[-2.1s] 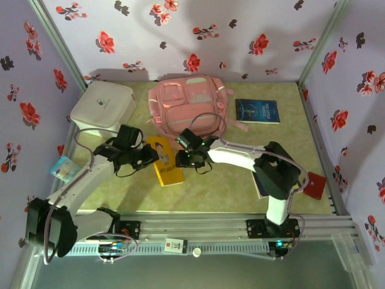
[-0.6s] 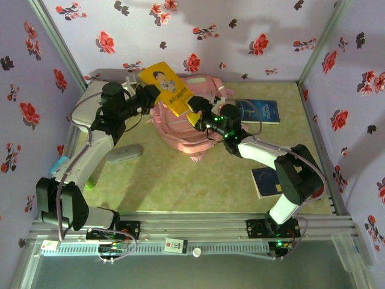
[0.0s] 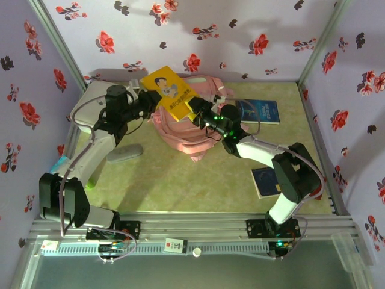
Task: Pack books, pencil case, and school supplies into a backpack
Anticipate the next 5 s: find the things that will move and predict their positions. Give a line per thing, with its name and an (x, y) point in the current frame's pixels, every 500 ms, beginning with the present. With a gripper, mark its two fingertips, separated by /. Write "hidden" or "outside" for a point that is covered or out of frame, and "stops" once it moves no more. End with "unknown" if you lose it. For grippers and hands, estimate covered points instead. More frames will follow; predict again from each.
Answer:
yellow book: (171, 93) (196, 102) (220, 111) (238, 121) (244, 126) (245, 129) (249, 132) (252, 129) (236, 133) (211, 124) (200, 114)
pink backpack: (189, 114) (189, 114) (189, 114) (189, 114) (189, 114) (189, 114) (190, 113) (192, 118) (195, 121) stops
left gripper: (162, 95)/(158, 107) (175, 108)/(171, 118) (188, 122)/(185, 129) (196, 129)/(191, 135) (196, 130)/(190, 136) (195, 130)/(190, 134) (193, 125)/(190, 127) (193, 118)/(191, 119) (192, 111)/(190, 113) (191, 108)/(189, 109) (190, 107)/(188, 108)
right gripper: (185, 103)/(187, 111) (205, 111)/(207, 117) (225, 120)/(226, 123) (240, 129)/(241, 131) (244, 133)/(245, 136) (246, 136)/(246, 138) (249, 139)/(250, 141) (253, 138)/(253, 140) (241, 139)/(241, 142) (217, 129)/(218, 131) (205, 120)/(205, 123)

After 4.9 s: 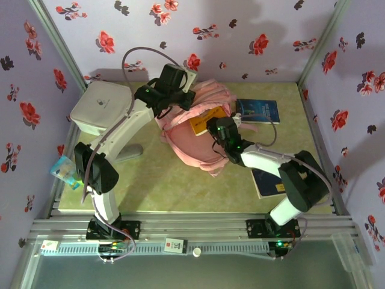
yellow book: (203, 114) (190, 112) (183, 114) hidden hidden hidden hidden hidden hidden hidden hidden
navy book with yellow label: (277, 181) (277, 181) (277, 181) (276, 180) (275, 179) (271, 176) (249, 162) (244, 160) stops
pink backpack: (197, 123) (193, 122) (182, 122) (181, 122) (179, 123) stops
left gripper: (191, 107)/(189, 108) (185, 105)/(183, 106) (176, 108)/(174, 110) (172, 111)/(171, 114) (169, 114)/(167, 118) (169, 117)/(168, 123) (189, 124)/(187, 130) (220, 136)/(217, 142) (237, 153)/(234, 157) (235, 159)/(233, 162) (234, 161)/(232, 163)
right gripper: (208, 122)/(208, 124) (193, 116)/(194, 119) (200, 115)/(207, 127) (221, 133)/(227, 141) (242, 151)/(246, 156) (256, 163)/(259, 165) (240, 151)/(243, 153) (246, 145)/(249, 151) (249, 159)/(251, 165) stops

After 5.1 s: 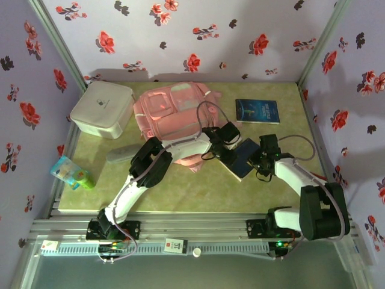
navy book with yellow label: (244, 160) (244, 158) (245, 159) (245, 158) (238, 143) (226, 129) (220, 126) (202, 110) (189, 91) (188, 90) (186, 93)
left gripper: (234, 161)/(232, 163) (233, 160)/(232, 162) (234, 161)/(232, 163) (232, 149)/(230, 152) (219, 124)/(215, 130) (220, 121)/(204, 129) (215, 121)/(208, 126) (197, 108)/(195, 110) (184, 92)/(183, 95) (183, 92)/(182, 95) (181, 94)/(178, 102)
right gripper: (247, 161)/(251, 167) (247, 159)/(251, 163) (248, 161)/(251, 164) (248, 158)/(250, 161) (244, 142)/(246, 145) (236, 128)/(238, 131) (233, 124)/(240, 134) (232, 124)/(242, 136) (212, 109)/(217, 124) (193, 99)/(196, 114) (192, 102)/(194, 110)

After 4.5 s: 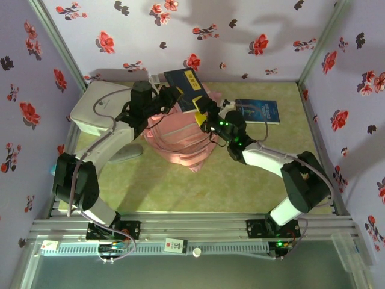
navy book with yellow label: (188, 90) (186, 93) (195, 98) (222, 108) (242, 119) (244, 122) (245, 123) (245, 125) (229, 126) (212, 127) (201, 122)
pink backpack: (177, 123) (177, 123) (177, 123) (177, 123) (177, 123) (178, 123) (178, 123) (179, 123) (184, 123) (189, 123) (188, 123)
left gripper: (183, 92)/(182, 95) (181, 94)/(178, 102) (182, 101)/(178, 110) (187, 119)/(184, 125) (193, 136)/(188, 142) (193, 140)/(188, 145) (192, 137)/(188, 140) (190, 134)/(188, 136) (190, 126)/(187, 127) (190, 117)/(187, 119) (185, 111)/(183, 113)
right gripper: (193, 99)/(196, 114) (192, 102)/(194, 110) (200, 107)/(201, 110) (223, 116)/(224, 119) (239, 125)/(240, 128) (240, 128)/(241, 131) (241, 130)/(242, 133) (242, 132)/(243, 135) (229, 130)/(230, 133) (215, 129)/(216, 132) (204, 123)/(205, 127)

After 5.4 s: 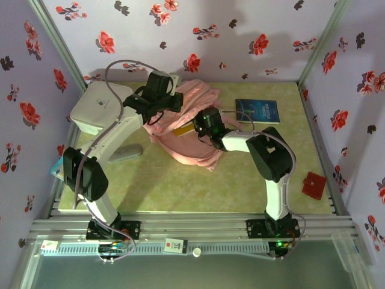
navy book with yellow label: (194, 116) (189, 115) (185, 114) hidden hidden hidden hidden hidden hidden hidden hidden
blue Little Prince book: (257, 111) (257, 111) (257, 111) (257, 111) (257, 111) (257, 111) (257, 118) (257, 122) (256, 130) (255, 145) (253, 160)
pink backpack: (187, 123) (184, 124) (182, 125) (179, 126) stops
left gripper: (181, 107)/(179, 110) (177, 110)/(175, 115) (174, 113)/(171, 120) (175, 117)/(174, 124) (177, 121)/(176, 128) (177, 121)/(176, 128) (179, 121)/(177, 128) (180, 120)/(178, 126) (190, 122)/(188, 128) (205, 125)/(203, 131) (221, 128)/(218, 134)
right gripper: (195, 117)/(196, 122) (204, 121)/(208, 128) (214, 125)/(220, 134) (223, 116)/(229, 123) (232, 107)/(238, 113) (232, 107)/(237, 112) (238, 118)/(242, 121) (243, 119)/(246, 122) (243, 124)/(246, 127) (243, 139)/(246, 143) (243, 155)/(246, 158)

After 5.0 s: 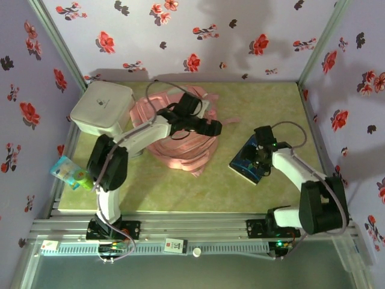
blue Little Prince book: (253, 160) (253, 160) (252, 159) (244, 157) (243, 157) (243, 157) (242, 153) (242, 148) (242, 143) (227, 127) (219, 121)
left gripper: (221, 128)/(218, 134) (239, 141)/(236, 146) (240, 152)/(238, 155) (237, 155)/(234, 157) (236, 155)/(233, 158) (235, 155)/(232, 157) (231, 144)/(228, 148) (227, 131)/(223, 137) (222, 118)/(218, 126) (216, 113)/(197, 126) (214, 112)/(204, 120)
right gripper: (243, 155)/(246, 158) (256, 151)/(260, 157) (257, 152)/(264, 162) (249, 150)/(256, 158) (248, 151)/(255, 160) (246, 151)/(251, 156) (247, 147)/(250, 151) (248, 143)/(251, 147) (250, 139)/(252, 142) (239, 123)/(241, 127) (233, 118)/(235, 122)

